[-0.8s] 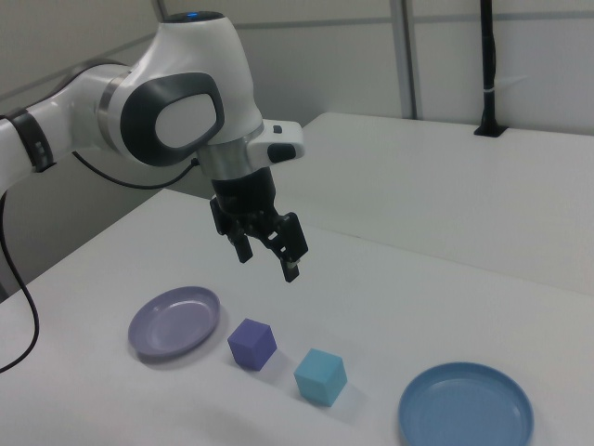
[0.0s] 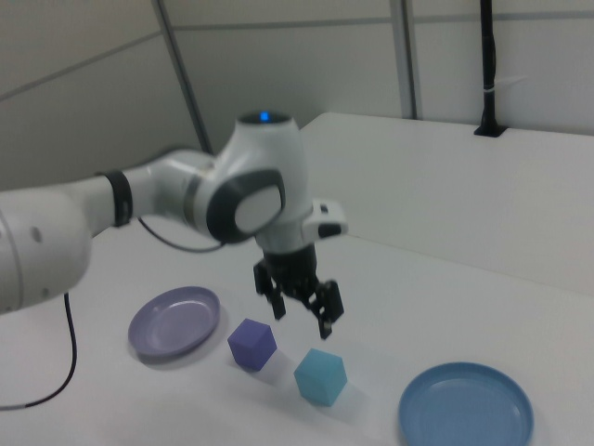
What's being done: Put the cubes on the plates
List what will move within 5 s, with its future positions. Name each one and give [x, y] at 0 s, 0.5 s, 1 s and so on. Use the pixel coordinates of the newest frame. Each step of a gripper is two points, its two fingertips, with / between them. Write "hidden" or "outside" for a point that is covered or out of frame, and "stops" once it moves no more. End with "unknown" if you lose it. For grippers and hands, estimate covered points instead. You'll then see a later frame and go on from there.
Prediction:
light blue cube: [320, 376] [324, 379] [346, 383] [393, 389] [440, 396] [448, 397] [457, 399] stops
purple cube: [252, 344] [252, 344] [252, 344] [252, 344] [252, 344] [252, 344] [252, 344] [256, 345] [259, 347] [251, 343] [227, 331]
gripper: [325, 336]/[283, 320] [344, 386]/[304, 373] [353, 396]/[321, 387] [427, 367]/[399, 352] [462, 422]/[432, 402] [440, 371]/[400, 344] [301, 324]/[265, 310] [266, 334]/[230, 324] [273, 351]/[240, 343] [265, 349]/[243, 343] [196, 310]/[175, 307]

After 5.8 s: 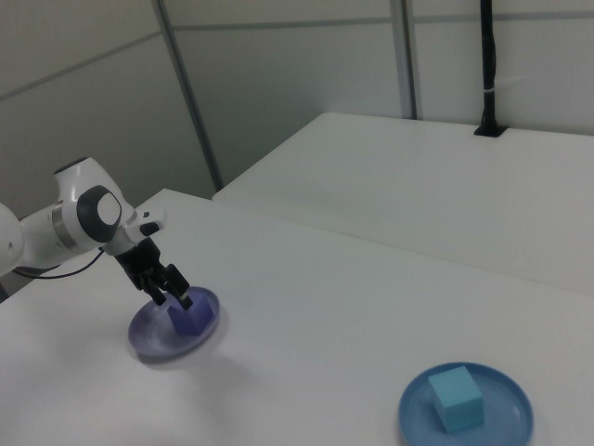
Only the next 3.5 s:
gripper: [188, 307]/[163, 303] [169, 276]/[145, 272] [184, 242]/[148, 234] [224, 243]/[187, 231] [275, 276]/[235, 262] [267, 282]/[230, 266] [253, 279]/[217, 263] [253, 273]/[216, 257]

